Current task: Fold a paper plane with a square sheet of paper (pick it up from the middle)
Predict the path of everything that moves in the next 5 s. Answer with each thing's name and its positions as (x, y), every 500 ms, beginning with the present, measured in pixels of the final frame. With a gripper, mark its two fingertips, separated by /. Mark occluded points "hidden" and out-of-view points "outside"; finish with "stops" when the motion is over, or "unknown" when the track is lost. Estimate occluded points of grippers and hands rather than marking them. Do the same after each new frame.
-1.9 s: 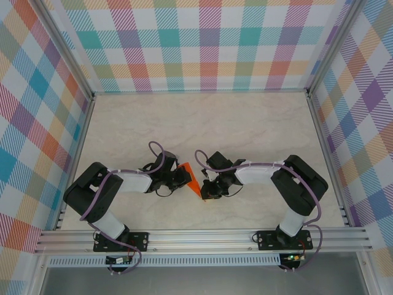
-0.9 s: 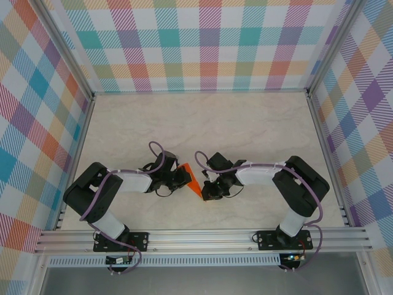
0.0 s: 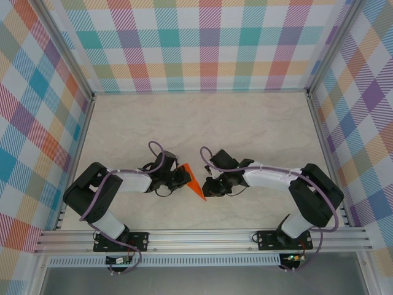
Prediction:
robot's left gripper: (190, 180)/(190, 180) (190, 179)/(190, 179) (191, 179)/(191, 179) (190, 169)/(192, 169) (187, 178)/(188, 177) (190, 178)/(191, 178) (186, 174)/(186, 173) (183, 170)/(184, 169) (173, 161)/(174, 161) (177, 157)/(178, 156) (187, 177)/(187, 177)
robot's right gripper: (204, 195)/(206, 195) (191, 190)/(192, 190) (195, 194)/(196, 194) stops

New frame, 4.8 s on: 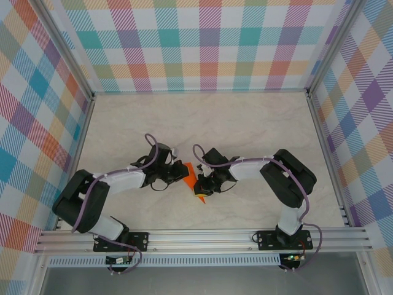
robot's left gripper: (189, 174)/(189, 174) (187, 177)/(187, 177) (187, 177)/(187, 177) (188, 177)/(188, 177) (188, 176)/(188, 176) (188, 176)/(188, 176) (176, 166)/(177, 165) (165, 155)/(168, 153) (160, 158)/(170, 153) (172, 163)/(185, 161) (174, 167)/(190, 165)
robot's right gripper: (195, 195)/(196, 195) (194, 192)/(195, 193) (193, 193)/(195, 194) (202, 202)/(204, 202) (200, 193)/(202, 194) (196, 192)/(197, 192) (196, 193)/(197, 193) (195, 192)/(197, 193) (208, 178)/(212, 179) (216, 181)/(222, 182) (218, 181)/(224, 182)

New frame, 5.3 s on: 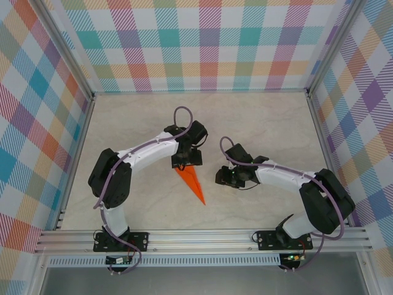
orange folded paper plane: (191, 180) (191, 180) (191, 180) (191, 180) (191, 180) (191, 181) (191, 181) (191, 181) (191, 181) (199, 176) (207, 171)
robot's left gripper: (180, 165)/(195, 163) (176, 162)/(190, 158) (171, 169)/(187, 165) (176, 175)/(195, 172) (173, 179)/(187, 177) (174, 181)/(183, 179) (173, 181)/(181, 180) (173, 181)/(181, 180) (171, 182)/(180, 180) (164, 176)/(172, 173) (157, 178)/(165, 174)
robot's right gripper: (218, 181)/(224, 183) (217, 183)/(224, 185) (218, 182)/(225, 184) (219, 184)/(226, 186) (211, 182)/(219, 184) (198, 181)/(206, 183) (191, 182)/(199, 183) (190, 186)/(197, 187) (190, 188)/(195, 188) (198, 183)/(199, 183) (208, 172)/(208, 172)

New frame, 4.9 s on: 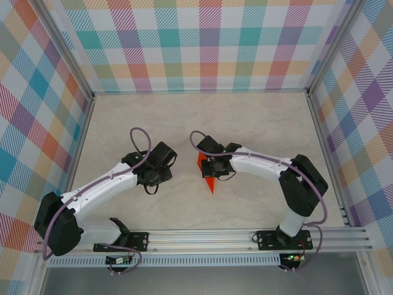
robot's left gripper: (157, 177)/(165, 174) (156, 179)/(164, 176) (156, 179)/(164, 175) (156, 179)/(165, 175) (157, 179)/(166, 175) (156, 178)/(165, 174) (155, 178)/(165, 174) (153, 177)/(164, 172) (145, 173)/(158, 168) (124, 170)/(147, 160) (116, 172)/(139, 162)
robot's right gripper: (208, 172)/(209, 172) (208, 173)/(210, 173) (207, 175)/(211, 175) (206, 175)/(212, 174) (206, 174)/(213, 174) (206, 174)/(213, 174) (205, 174)/(214, 174) (204, 163)/(217, 163) (223, 151)/(243, 152) (263, 152)/(288, 154) (259, 152)/(281, 153)

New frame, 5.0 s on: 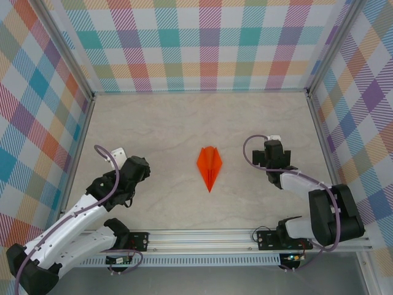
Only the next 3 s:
robot's left gripper: (116, 172)/(139, 162) (110, 171)/(134, 162) (104, 166)/(126, 156) (111, 157)/(133, 150) (116, 150)/(137, 145) (120, 148)/(140, 144) (120, 148)/(140, 144)
robot's right gripper: (259, 153)/(281, 153) (257, 144)/(278, 143) (259, 143)/(279, 142) stops

